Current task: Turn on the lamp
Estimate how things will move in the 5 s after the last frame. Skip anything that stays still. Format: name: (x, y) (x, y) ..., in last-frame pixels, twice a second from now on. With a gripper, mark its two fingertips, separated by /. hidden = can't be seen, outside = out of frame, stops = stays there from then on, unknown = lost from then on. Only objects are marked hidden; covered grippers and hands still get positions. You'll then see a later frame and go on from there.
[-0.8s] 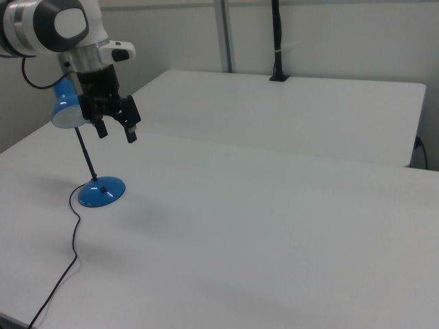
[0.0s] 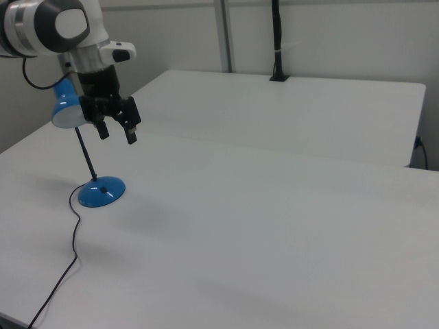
gripper: (133, 142)/(108, 138) (124, 146)/(119, 145) (125, 149)/(125, 149) (117, 179)/(116, 179) (108, 187)/(108, 187) (100, 183)/(99, 183) (105, 187)/(105, 187) (103, 186)/(102, 186) (105, 188)/(105, 188) (104, 184)/(104, 185) (103, 185)/(102, 185)

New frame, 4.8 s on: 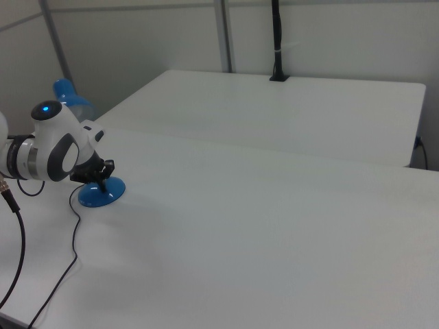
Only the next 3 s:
gripper: (104, 185)/(104, 185) (102, 185)/(102, 185) (102, 185)/(102, 185) (108, 187)/(108, 187) (133, 180)/(132, 180) (134, 156)/(131, 156) (145, 143)/(123, 139)

